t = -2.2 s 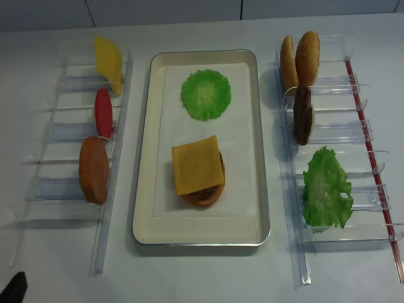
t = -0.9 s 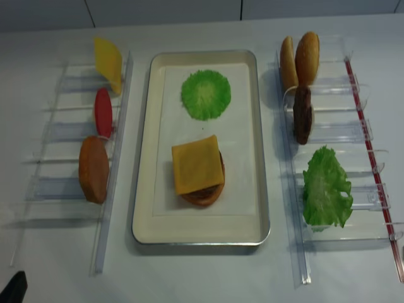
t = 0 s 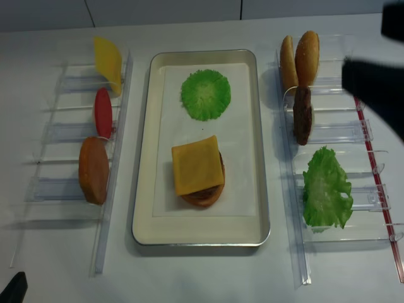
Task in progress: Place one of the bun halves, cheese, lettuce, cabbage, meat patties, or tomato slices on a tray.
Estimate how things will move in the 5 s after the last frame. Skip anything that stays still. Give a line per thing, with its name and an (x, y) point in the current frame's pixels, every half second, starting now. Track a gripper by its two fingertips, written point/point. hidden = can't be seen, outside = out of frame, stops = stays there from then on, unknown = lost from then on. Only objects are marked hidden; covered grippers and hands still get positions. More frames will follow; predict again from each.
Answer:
sesame bun top: (289, 65) (289, 65) (289, 65) (289, 65) (289, 65) (289, 65) (290, 65) (290, 44) (308, 23) (333, 60) (350, 120)
right gripper: (343, 73)/(383, 20) (310, 45)/(348, 11) (277, 17)/(314, 2) (268, 24)/(302, 17) (267, 43)/(300, 39) (272, 59)/(299, 54) (278, 63)/(298, 58) (282, 38)/(298, 34) (301, 10)/(321, 6) (327, 48)/(345, 48) (345, 114)/(357, 123)

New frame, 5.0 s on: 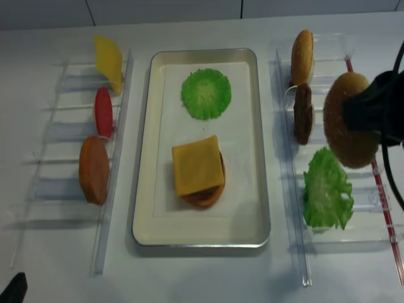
sesame bun top: (350, 120) (276, 132) (237, 139) (199, 145) (198, 153) (196, 160) (197, 162) (199, 162) (201, 165) stops
right gripper: (345, 114)/(357, 123) (271, 122)/(283, 128) (235, 124)/(247, 132) (201, 126)/(212, 135) (199, 133)/(210, 142) (197, 141)/(208, 149) (198, 138)/(211, 146) (207, 124)/(222, 132) (240, 92)/(248, 90) (304, 44)/(313, 44) (367, 95)/(379, 122)

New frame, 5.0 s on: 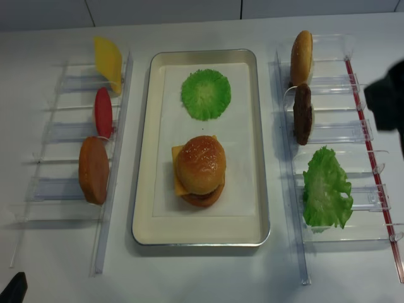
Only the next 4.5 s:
right gripper: (367, 95)/(379, 122) (395, 191)/(400, 205) outside outside outside outside outside outside outside outside

